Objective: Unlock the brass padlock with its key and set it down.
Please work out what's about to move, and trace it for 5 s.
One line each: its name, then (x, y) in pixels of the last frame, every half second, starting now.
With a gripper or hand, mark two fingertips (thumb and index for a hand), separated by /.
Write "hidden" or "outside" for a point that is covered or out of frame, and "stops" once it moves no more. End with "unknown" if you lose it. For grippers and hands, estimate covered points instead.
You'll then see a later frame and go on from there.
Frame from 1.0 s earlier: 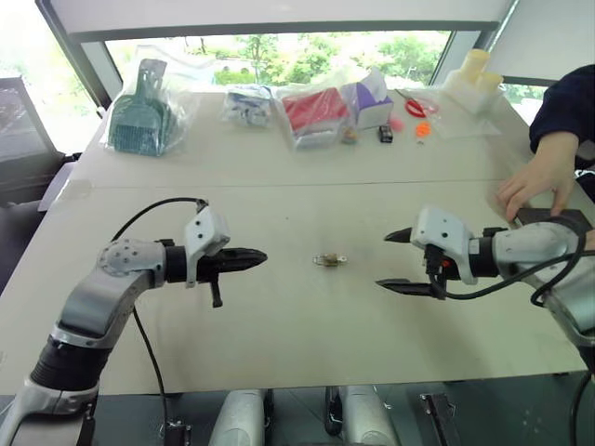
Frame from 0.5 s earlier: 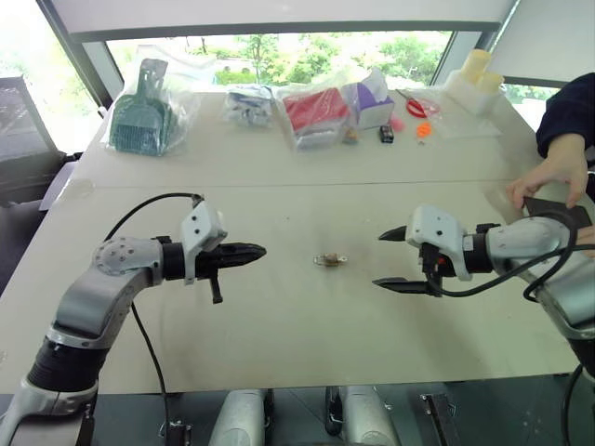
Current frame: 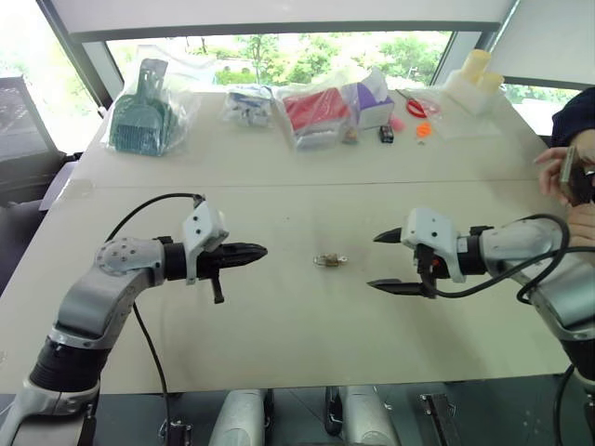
brass padlock: (328, 260) (328, 260) (328, 260) (328, 260) (288, 256) (275, 217) (279, 215) stops
small silver key: (343, 259) (343, 259) (343, 259) (343, 259) (303, 256) (293, 218) (297, 216) stops
dark smartphone: (576, 177) (576, 171) (588, 154) (589, 151) (578, 153) (582, 156) (580, 158) (581, 158) (579, 158) stops
left gripper: (268, 250)/(268, 253) (288, 244)/(296, 269) (327, 239)/(332, 278) (338, 250)/(340, 269) (298, 249)/(299, 262) (286, 212)/(287, 225) (290, 209)/(292, 222) (295, 206)/(295, 222) (292, 206)/(293, 221) (291, 204)/(292, 222) (288, 197)/(290, 227)
right gripper: (373, 240)/(366, 283) (366, 239)/(359, 282) (374, 244)/(362, 288) (379, 244)/(363, 287) (351, 212)/(338, 257) (298, 186)/(294, 231) (291, 212)/(292, 216) (295, 212)/(296, 217) (291, 207)/(295, 222) (281, 198)/(286, 226) (279, 204)/(283, 221)
hand on the left: (588, 162)/(535, 162) (572, 149)/(549, 158) (588, 148)/(572, 153) (589, 156)/(576, 158) (578, 142)/(563, 160) (586, 151)/(571, 165) (584, 151)/(569, 166) (585, 150)/(570, 166) (583, 149)/(568, 167) stops
hand on the right: (581, 206)/(567, 214) (588, 200)/(578, 208) (592, 212)/(585, 220) (593, 210)/(587, 220) (588, 190)/(575, 205) (591, 205)/(579, 218) (590, 204)/(577, 218) (590, 204)/(576, 218) (590, 204)/(575, 218) (589, 202)/(573, 218) (579, 199)/(572, 218)

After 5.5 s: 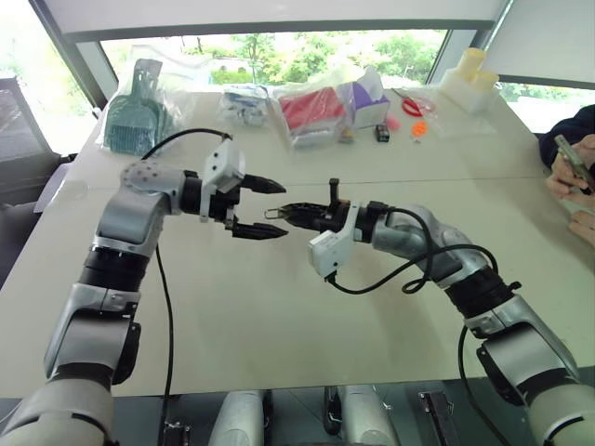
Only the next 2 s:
brass padlock: (280, 214) (281, 213) (283, 212) (285, 216) (311, 235)
small silver key: (297, 214) (298, 214) (299, 214) (302, 219) (324, 241)
left gripper: (286, 190)/(289, 232) (279, 197)/(281, 221) (274, 214)/(274, 217) (267, 203)/(267, 206) (257, 210)/(257, 212)
right gripper: (278, 209)/(281, 216) (280, 208)/(282, 216) (283, 207)/(284, 216) (285, 212)/(288, 222) (305, 226)/(309, 246)

